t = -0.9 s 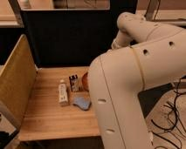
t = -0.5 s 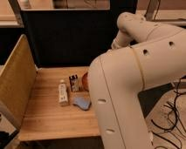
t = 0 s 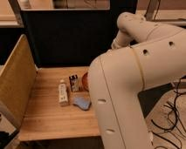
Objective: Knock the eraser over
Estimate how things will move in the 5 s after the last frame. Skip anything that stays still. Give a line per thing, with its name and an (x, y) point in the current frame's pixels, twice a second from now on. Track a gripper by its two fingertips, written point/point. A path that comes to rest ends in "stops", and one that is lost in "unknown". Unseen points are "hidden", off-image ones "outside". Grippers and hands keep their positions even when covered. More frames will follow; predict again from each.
robot's right gripper: (104, 65)/(120, 60) (104, 65)/(120, 60) (107, 64)/(117, 61) (112, 63)/(113, 63) (101, 72)/(102, 72) (89, 83)/(90, 83) (92, 83)/(93, 83) (85, 89)/(86, 89) (76, 94)/(76, 93) (69, 92)/(70, 91) (75, 81)/(75, 80)

